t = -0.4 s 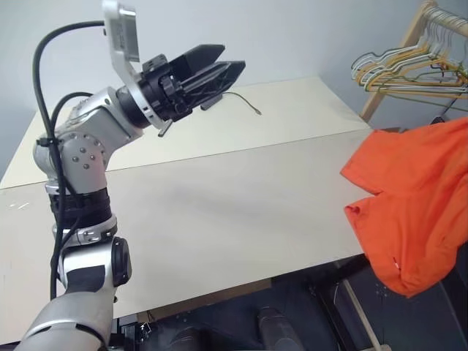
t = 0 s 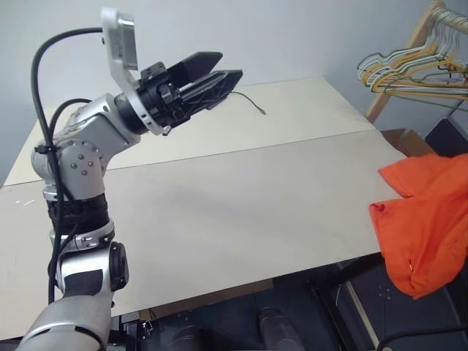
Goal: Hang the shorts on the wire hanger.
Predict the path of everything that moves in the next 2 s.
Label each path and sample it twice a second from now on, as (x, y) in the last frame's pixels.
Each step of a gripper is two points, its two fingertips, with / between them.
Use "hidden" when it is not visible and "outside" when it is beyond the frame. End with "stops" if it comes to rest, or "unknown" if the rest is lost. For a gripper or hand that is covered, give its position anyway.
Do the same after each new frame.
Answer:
orange shorts: (429, 218) (427, 231) stops
left gripper: (222, 54)/(243, 72) (219, 54)/(239, 75) (219, 56)/(240, 78) (209, 67)/(231, 92) (190, 94)/(214, 124)

